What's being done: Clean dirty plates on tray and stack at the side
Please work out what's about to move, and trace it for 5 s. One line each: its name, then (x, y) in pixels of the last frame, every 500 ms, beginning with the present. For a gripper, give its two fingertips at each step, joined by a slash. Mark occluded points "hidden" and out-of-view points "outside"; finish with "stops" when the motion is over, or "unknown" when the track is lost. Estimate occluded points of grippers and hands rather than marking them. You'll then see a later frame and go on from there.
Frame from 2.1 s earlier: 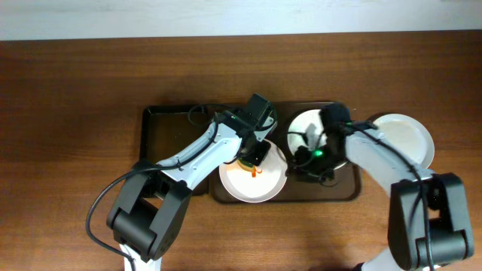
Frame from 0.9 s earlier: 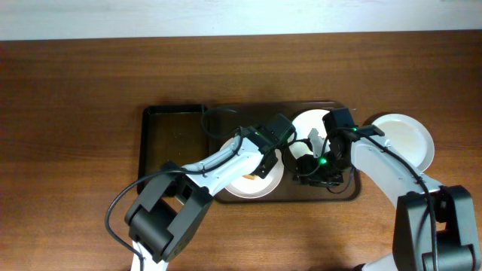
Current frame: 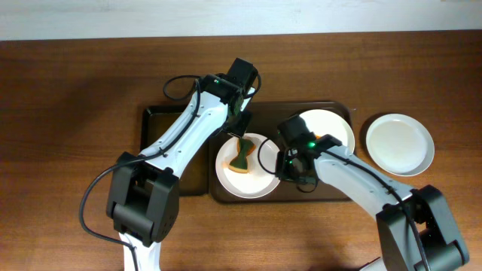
green and yellow sponge: (242, 156) (240, 158) (238, 160) (236, 162) (238, 162) (243, 155) (249, 159) (241, 145) (258, 132) (253, 120) (219, 119)
robot's left gripper: (225, 124)/(239, 130) (225, 123)/(239, 129) (225, 124)/(239, 130) (225, 149)/(243, 155) (241, 162)/(241, 162) (243, 160)/(243, 160) (254, 155)/(254, 155) (227, 137)/(227, 137) (254, 139)/(254, 139) (248, 125)/(248, 125) (207, 108)/(207, 108)
robot's right gripper: (282, 174)/(291, 175) (276, 172)/(284, 174) (277, 174)/(277, 174) (278, 174)/(278, 174) (278, 175)/(278, 175) (278, 174)/(278, 175) (277, 174)/(278, 174) (277, 174)/(277, 174) (276, 173)/(276, 173) (277, 173)/(278, 173) (270, 175)/(279, 178)

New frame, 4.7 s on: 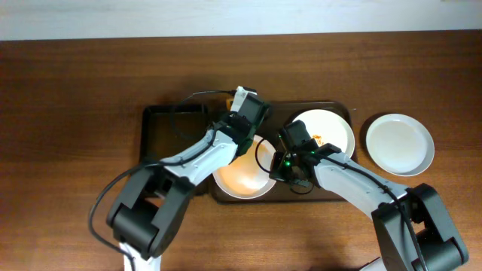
green and yellow sponge: (235, 110) (208, 125) (180, 141) (175, 144) stops
pale pink plate: (246, 167) (253, 166) (260, 166) (263, 161) (266, 155) (268, 145) (301, 124) (361, 117) (405, 135) (398, 139) (398, 139)
robot's left gripper: (234, 117)/(234, 117) (163, 121)/(165, 120) (156, 132)/(173, 129) (157, 136)/(178, 132) (153, 137)/(183, 130) stops
robot's right gripper: (277, 174)/(277, 174) (271, 183)/(275, 184) (283, 169)/(283, 169) (287, 157)/(307, 157) (285, 177)/(285, 177) (303, 138)/(304, 138) (289, 122)/(289, 122) (438, 137)/(438, 137) (428, 158)/(428, 159) (364, 132)/(382, 139) (345, 135)/(357, 135)

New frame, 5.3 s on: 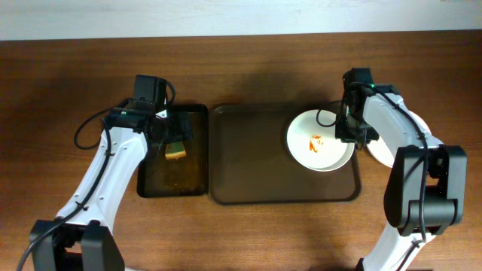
white plate: (321, 140) (307, 144) (303, 143) (300, 143) (300, 143) (300, 143) (298, 144) (292, 146) stops
robot's left gripper: (151, 136)/(186, 129) (151, 136)/(186, 129) (161, 144)/(185, 139) (161, 144)/(187, 140) (161, 140)/(187, 138) (173, 139)/(195, 138) (172, 139)/(196, 138) (172, 139)/(196, 138) (172, 138)/(194, 137) (167, 137)/(186, 137) (175, 136)/(175, 136)
robot's right gripper: (349, 140)/(356, 141) (337, 148)/(338, 148) (315, 134)/(347, 137) (315, 134)/(347, 137) (315, 134)/(347, 137) (312, 137)/(333, 139) (325, 150)/(325, 150) (317, 148)/(327, 148) (321, 151)/(321, 151) (320, 151)/(325, 152) (322, 147)/(324, 148)

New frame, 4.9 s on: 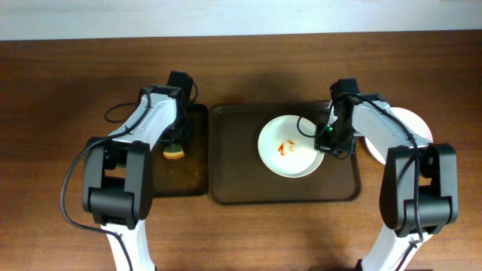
green and yellow sponge: (174, 146) (173, 136) (189, 126) (263, 131) (284, 139) (285, 145) (285, 146) (285, 148) (283, 146) (276, 129) (269, 113)
robot's left gripper: (176, 141)/(176, 141) (175, 128)/(175, 128) (186, 119)/(186, 119) (271, 122)/(271, 122) (291, 129)/(291, 129) (292, 135)/(292, 135) (292, 135)/(292, 135) (290, 138)/(297, 141) (294, 141)/(294, 141) (300, 148)/(300, 148) (272, 129)/(272, 129)
robot's right gripper: (323, 152)/(323, 152) (317, 143)/(331, 145) (317, 136)/(335, 140) (314, 142)/(328, 145) (334, 132)/(350, 141) (317, 137)/(327, 139) (324, 150)/(324, 150) stops

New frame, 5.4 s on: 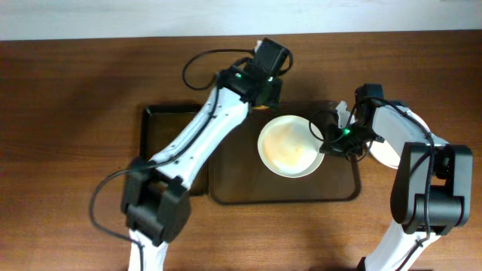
green and yellow sponge: (263, 100) (207, 106) (221, 108) (250, 109) (279, 110) (266, 107) (218, 119) (167, 140) (170, 143) stops
white plate: (291, 146) (291, 146) (288, 146) (284, 147) (279, 147) (278, 147) (276, 145) (273, 143) (273, 145) (276, 136) (289, 124)
robot's left gripper: (263, 89)/(263, 89) (202, 100)/(202, 100) (206, 96)/(206, 96) (271, 108)/(271, 108) (278, 114)/(278, 114) (267, 106)/(267, 106) (187, 127)/(187, 127) (170, 144)/(173, 144) (156, 146)/(189, 144) stops
robot's right gripper: (321, 151)/(324, 152) (315, 160)/(328, 167) (313, 155)/(313, 155) (302, 167)/(314, 170) (299, 168)/(307, 171) (299, 168)/(307, 171) (297, 160)/(309, 164) (296, 137)/(314, 135) (300, 139)/(307, 137) (311, 122)/(311, 122) (290, 108)/(290, 108)

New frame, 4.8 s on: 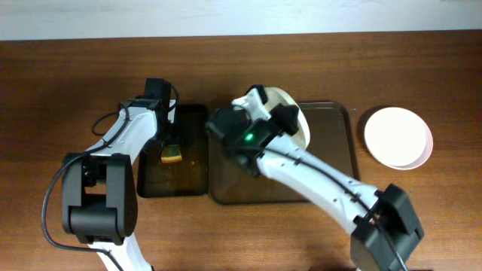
white plate: (281, 123) (302, 126) (350, 125) (380, 133) (398, 138) stops
robot's left gripper: (156, 144)/(189, 142) (156, 144)/(189, 142) (157, 144)/(189, 142) (157, 144)/(189, 142) (157, 144)/(189, 142) (157, 144)/(189, 142) (157, 144)/(189, 142) (157, 144)/(189, 142) (157, 144)/(189, 142) (153, 138)/(187, 136) (77, 145)/(129, 134)
robot's right gripper: (296, 108)/(296, 108) (332, 118)/(332, 118) (444, 141)/(444, 141) (421, 140)/(438, 156) (316, 134)/(344, 132) (318, 120)/(349, 113) (379, 181)/(454, 168) (341, 163)/(385, 157) (341, 168)/(381, 167) stops

